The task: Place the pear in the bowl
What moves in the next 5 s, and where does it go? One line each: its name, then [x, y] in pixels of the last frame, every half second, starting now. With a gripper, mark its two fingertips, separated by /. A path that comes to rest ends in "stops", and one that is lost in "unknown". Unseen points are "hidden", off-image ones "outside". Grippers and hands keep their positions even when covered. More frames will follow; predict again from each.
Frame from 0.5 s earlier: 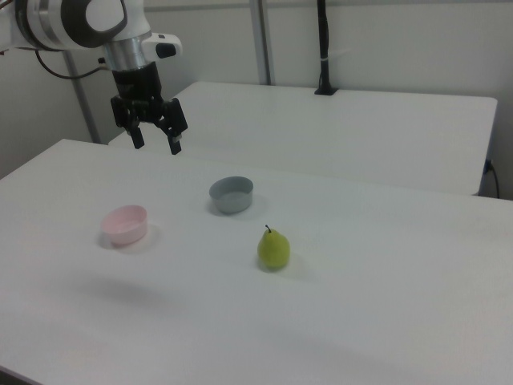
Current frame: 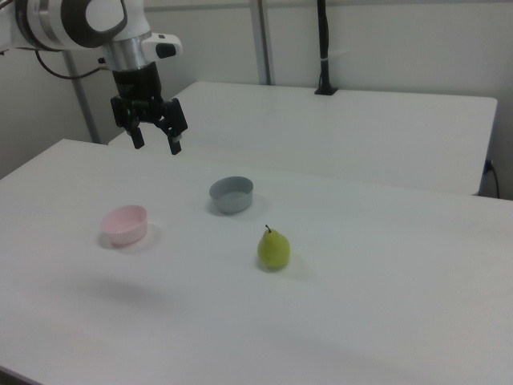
green pear: [273, 249] [273, 249] [273, 249] [273, 249] [273, 249] [273, 249] [273, 249] [274, 249] [269, 242] [252, 216] [235, 190]
gripper: [176, 152]/[143, 147] [178, 153]/[144, 148] [217, 165]/[180, 160] [263, 178]/[227, 175] [285, 222]/[250, 220] [287, 246]/[256, 240] [289, 249]/[260, 240] [286, 251]/[263, 244] [283, 245]/[260, 239] [275, 219]/[251, 213] [266, 188]/[241, 184]

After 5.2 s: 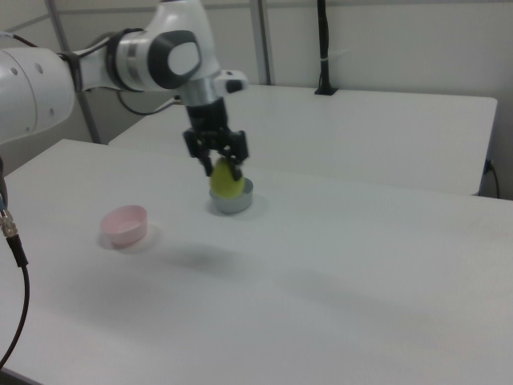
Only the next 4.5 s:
green pear: [227, 177] [166, 178] [109, 180] [113, 196] [120, 206] [123, 214] [123, 220] stops
gripper: [238, 178]/[213, 175] [157, 167]/[133, 165] [120, 180]/[96, 179] [123, 196]/[100, 195] [130, 205]/[108, 205] [134, 211]/[110, 210] [137, 209]/[108, 208] [135, 190]/[106, 190] [129, 150]/[99, 151] [179, 147]/[146, 145]

